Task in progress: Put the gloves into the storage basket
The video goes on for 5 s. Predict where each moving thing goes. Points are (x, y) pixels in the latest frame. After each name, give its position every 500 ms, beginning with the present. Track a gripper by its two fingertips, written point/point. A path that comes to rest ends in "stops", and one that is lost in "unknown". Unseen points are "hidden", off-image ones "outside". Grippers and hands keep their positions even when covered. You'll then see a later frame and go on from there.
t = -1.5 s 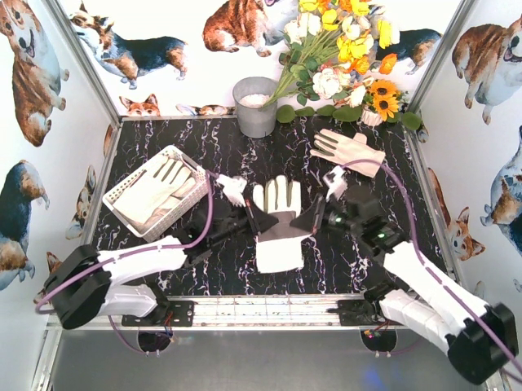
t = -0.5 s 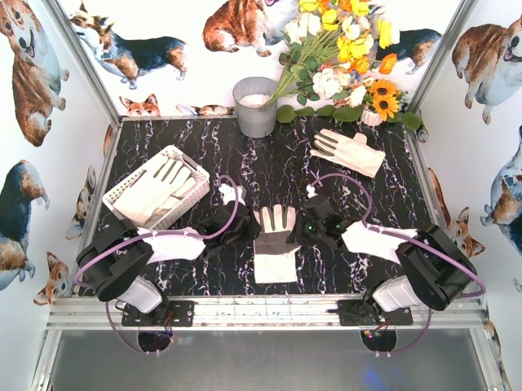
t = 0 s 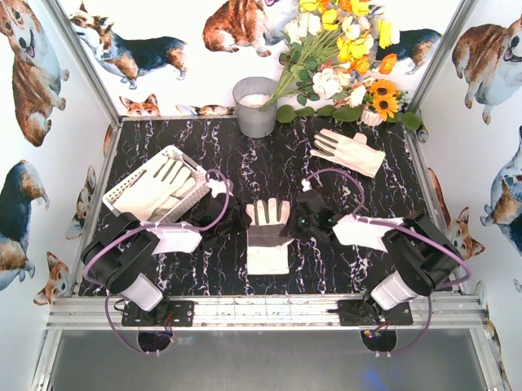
cream work glove with grey palm: (348, 152) (348, 152) (348, 152) (348, 152) (348, 152) (348, 153) (352, 159) (355, 166) (332, 186) (307, 199) (295, 197)
robot's left gripper: (246, 220)/(251, 219) (232, 204)/(253, 203) (146, 172)/(176, 166) (132, 198)/(161, 191) (127, 199)/(157, 192) (124, 200)/(155, 193) (124, 200)/(155, 194) (130, 197)/(160, 192) (190, 191)/(214, 197) (266, 191)/(289, 209) (287, 190)/(310, 205)
robot's right gripper: (282, 234)/(282, 234) (274, 222)/(289, 223) (326, 180)/(346, 186) (366, 176)/(378, 188) (369, 166)/(375, 177) (370, 165)/(374, 176) (369, 173)/(369, 173) (375, 168)/(375, 168) (350, 185)/(350, 185) (311, 185)/(311, 185) (302, 180)/(302, 180)

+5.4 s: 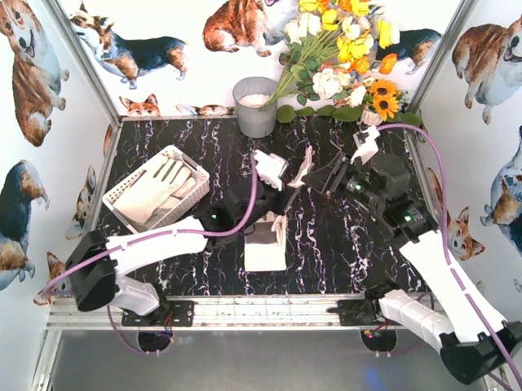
cream work glove with grey palm: (290, 192) (277, 205) (268, 219) (269, 223) (267, 212) (262, 188) (262, 206) (259, 220) (265, 229) (268, 234) (272, 238)
robot's left gripper: (295, 187)/(295, 187) (264, 186)/(264, 186) (268, 218)/(268, 218) (268, 223)/(268, 223) (253, 199)/(259, 207) (208, 185)/(232, 193) (204, 206)/(227, 206) (216, 215)/(235, 212) (222, 230)/(238, 224) (230, 235)/(245, 230) (238, 237)/(249, 232)
robot's right gripper: (303, 177)/(308, 178) (300, 191)/(318, 179) (287, 211)/(295, 190) (285, 221)/(290, 203) (281, 207)/(281, 207) (271, 181)/(272, 181) (269, 207)/(269, 207) (269, 223)/(270, 222) (273, 236)/(274, 233) (273, 246)/(283, 223) (272, 230)/(290, 220)

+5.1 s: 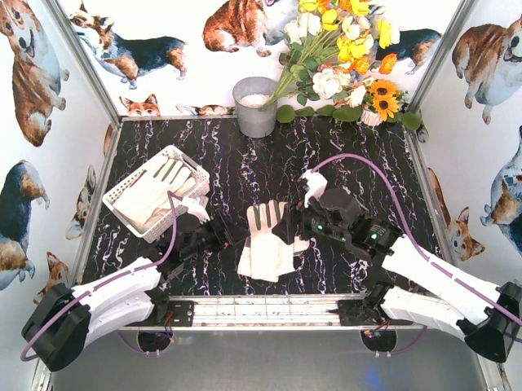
robot's left gripper: (239, 238)/(249, 233) (247, 244)/(254, 241) (252, 245)/(257, 243) (256, 244)/(258, 243) (256, 236)/(256, 236) (251, 235)/(251, 235) (251, 236)/(251, 236) (248, 238)/(249, 238) (242, 229)/(253, 228) (242, 239)/(248, 239) (244, 245)/(246, 245)
robot's right gripper: (273, 229)/(291, 220) (291, 232)/(302, 235) (288, 236)/(295, 238) (286, 240)/(292, 242) (284, 236)/(284, 236) (282, 240)/(282, 240) (283, 247)/(283, 247) (279, 247)/(283, 248) (275, 249)/(288, 253) (272, 261)/(284, 268) (266, 261)/(274, 267)

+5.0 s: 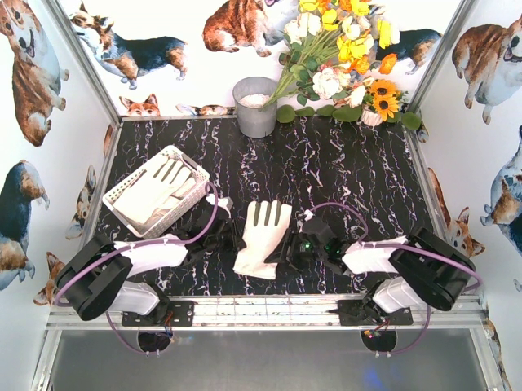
cream work glove with grey palm: (263, 241) (264, 240) (268, 234) (266, 235) (264, 236) (263, 236) (263, 233) (243, 224) (198, 210) (181, 202) (169, 188)
cream work glove with grey palm: (263, 239) (264, 239) (268, 232) (266, 233) (264, 234) (263, 235) (263, 231) (243, 224) (199, 210) (182, 202) (169, 187)
robot's left gripper: (244, 245)/(246, 245) (242, 246)/(250, 245) (242, 247)/(256, 239) (242, 251)/(255, 241) (255, 247)/(265, 234) (258, 233)/(262, 227) (257, 227)/(257, 227) (245, 215)/(245, 215) (201, 203)/(201, 203) (182, 193)/(182, 193) (164, 178)/(164, 178)
robot's right gripper: (266, 261)/(274, 267) (269, 264)/(269, 264) (271, 252)/(271, 252) (271, 249)/(271, 249) (267, 249)/(267, 249) (267, 251)/(267, 251) (268, 254)/(268, 254) (281, 246)/(292, 243) (288, 230)/(303, 225) (287, 238)/(302, 235) (292, 238)/(307, 233)

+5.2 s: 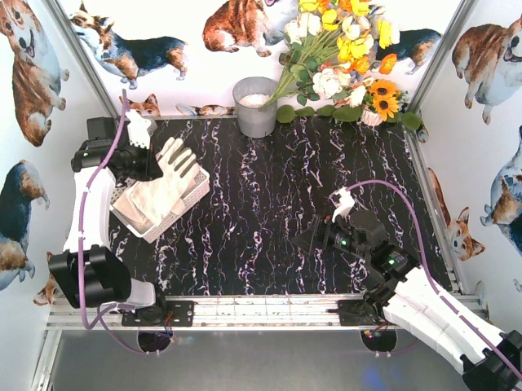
cream work glove with grey palm: (164, 182) (163, 183) (162, 187) (161, 189) (156, 187) (152, 186) (152, 186) (152, 186) (152, 182) (162, 179) (169, 177)
cream work glove with grey palm: (164, 181) (162, 181) (161, 185) (159, 187) (153, 185) (150, 183) (149, 183) (149, 183) (151, 180) (161, 176) (168, 173)
white perforated storage basket: (157, 194) (157, 194) (157, 194) (157, 194) (152, 191) (149, 189) (148, 189) (148, 189) (150, 186) (161, 182) (169, 179)
robot's left gripper: (162, 174)/(162, 174) (159, 175)/(159, 175) (155, 179)/(155, 179) (151, 183)/(151, 183) (143, 180)/(143, 180) (136, 181)/(142, 181) (113, 162)/(126, 161) (136, 184)/(141, 183) (142, 182)/(147, 181) (162, 171)/(173, 171) (140, 179)/(164, 175)
robot's right gripper: (292, 239)/(307, 234) (293, 239)/(308, 234) (293, 239)/(308, 234) (296, 241)/(312, 236) (297, 242)/(312, 238) (297, 243)/(312, 238) (296, 243)/(312, 238) (298, 242)/(314, 238) (301, 240)/(318, 235) (302, 235)/(320, 230) (329, 198)/(353, 201)

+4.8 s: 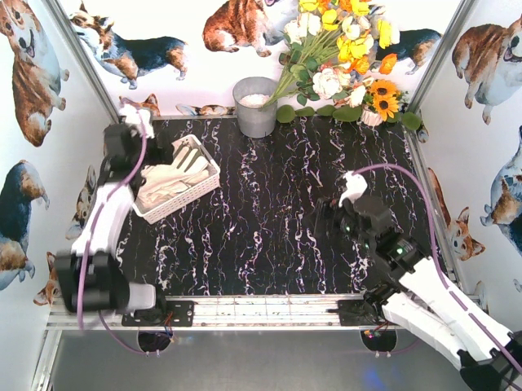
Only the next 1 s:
robot's left gripper: (150, 146)/(172, 147) (139, 208)/(164, 202) (148, 193)/(175, 191)
robot's right gripper: (304, 217)/(326, 212) (345, 197)/(374, 201) (352, 200)/(380, 204)

